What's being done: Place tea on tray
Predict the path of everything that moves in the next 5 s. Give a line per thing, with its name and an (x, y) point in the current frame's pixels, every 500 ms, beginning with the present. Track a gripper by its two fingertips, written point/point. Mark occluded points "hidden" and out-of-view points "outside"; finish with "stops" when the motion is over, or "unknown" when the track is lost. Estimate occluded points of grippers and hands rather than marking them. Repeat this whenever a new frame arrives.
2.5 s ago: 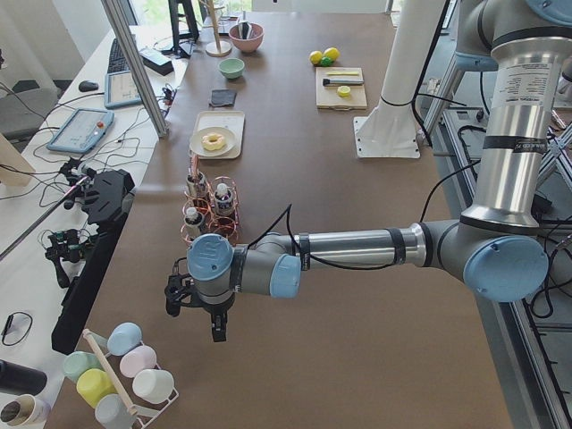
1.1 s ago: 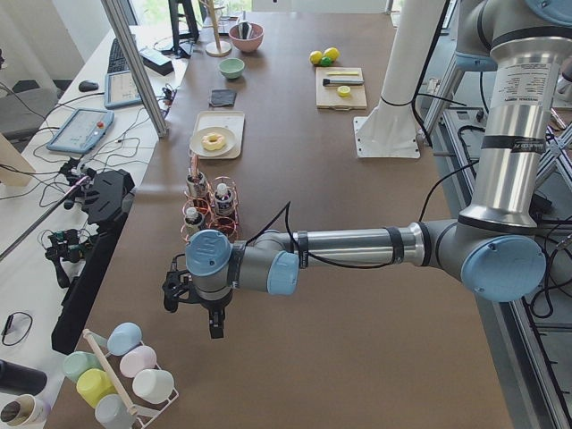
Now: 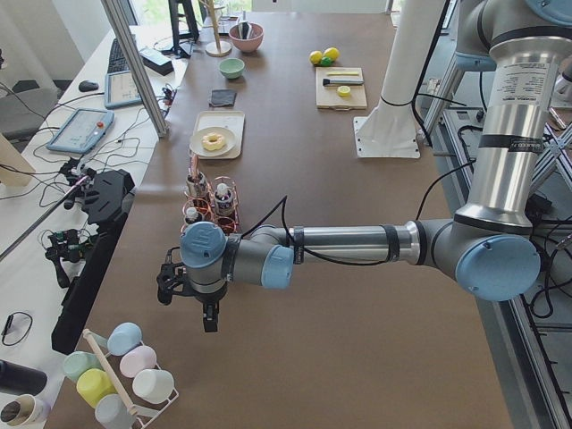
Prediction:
robot's left gripper: (213, 324)/(215, 290) (214, 324)/(215, 290) (215, 324)/(216, 290) (214, 322)/(215, 288) (205, 283)/(212, 252) (206, 223)/(220, 198) (213, 197)/(225, 173) (217, 184)/(228, 161) (229, 183)/(237, 163) (227, 192)/(234, 173) (219, 197)/(226, 180)

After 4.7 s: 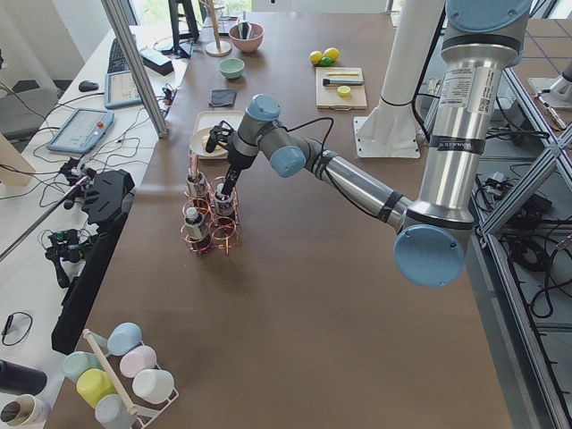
tea bottle with white cap: (224, 206) (224, 206) (224, 206) (224, 206) (224, 206) (224, 206) (222, 200) (220, 194) (227, 177) (236, 157) (245, 137)
robot's left gripper: (224, 194)/(231, 175) (219, 198)/(226, 181) (219, 198)/(226, 183) (220, 197)/(226, 185) (220, 195)/(225, 185) (219, 196)/(224, 186) (219, 195)/(222, 188) (215, 183)/(218, 175) (209, 162)/(213, 156) (217, 146)/(221, 139) (238, 120)/(241, 113)

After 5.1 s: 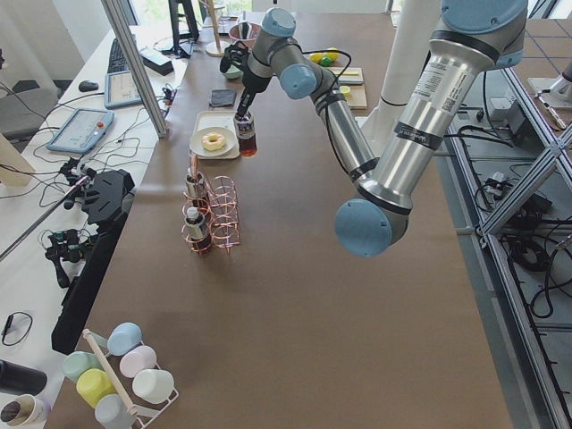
tea bottle with white cap: (246, 135) (263, 122) (280, 110) (287, 111) (288, 116) stops
robot's left gripper: (240, 116)/(243, 110) (262, 89)/(265, 84) (279, 89)/(281, 84) (285, 93)/(287, 89) (285, 100)/(287, 96) (284, 103)/(288, 96) (284, 101)/(291, 89) (262, 98)/(271, 85) (224, 115)/(236, 101) (183, 148)/(201, 133) (162, 206)/(180, 187)
robot's right gripper: (275, 4)/outside (275, 5)/outside (274, 4)/outside (275, 4)/outside (275, 5)/outside (274, 5)/outside (274, 4)/outside (274, 4)/outside (273, 4)/outside (267, 4)/outside (255, 13)/(257, 7)

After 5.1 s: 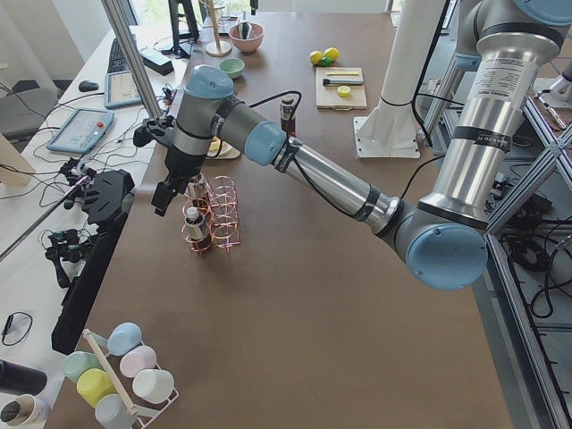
tea bottle with white cap: (288, 117) (288, 117) (288, 117) (288, 117) (288, 117) (288, 117) (288, 117) (288, 117) (288, 117) (275, 107) (263, 97)
robot's left gripper: (160, 215)/(179, 195) (167, 272)/(184, 246) (174, 287)/(190, 259) (178, 293)/(193, 264) (180, 299)/(195, 269) (179, 301)/(195, 271) (173, 309)/(189, 279) stops
robot's right gripper: (253, 16)/(255, 10) (245, 39)/(248, 33) (256, 59)/(257, 52) (276, 72)/(276, 63) (289, 88)/(288, 76) (288, 99)/(287, 87) (285, 102)/(284, 91) (287, 99)/(286, 90) (287, 100)/(287, 91) (287, 98)/(286, 94) (273, 83)/(273, 79)

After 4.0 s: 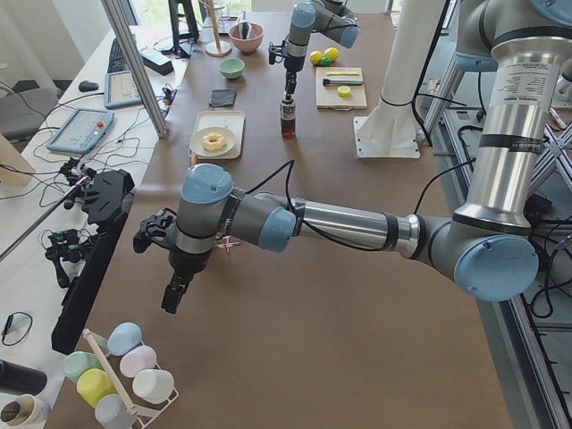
tea bottle with white cap: (288, 117) (276, 107) (263, 97) (251, 88) (230, 89) (210, 91) (211, 94) (213, 98) (215, 101) stops
robot's right gripper: (287, 100)/(287, 91) (287, 98)/(286, 94) (274, 83)/(274, 79) (248, 66)/(248, 62) (213, 74)/(215, 70) (204, 71)/(206, 67) (209, 78)/(210, 74) (210, 81)/(211, 77) (210, 83)/(211, 79) (211, 86)/(213, 79) (207, 76)/(211, 65)

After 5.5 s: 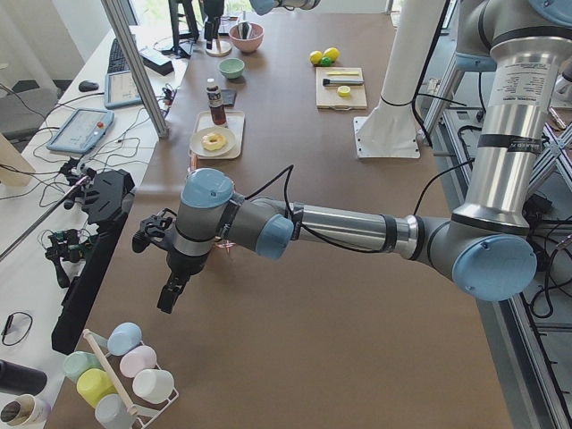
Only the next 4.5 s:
robot's left gripper: (167, 310)/(184, 280) (168, 311)/(186, 282) (173, 319)/(189, 288) (193, 328)/(206, 296) (221, 318)/(229, 284) (223, 318)/(230, 284) (222, 318)/(229, 284) (221, 317)/(228, 284) (219, 316)/(227, 283) (216, 314)/(224, 281)
robot's right gripper: (210, 47)/(215, 38) (235, 19)/(239, 8) (265, 7)/outside outside (289, 3)/outside (284, 1)/outside stops

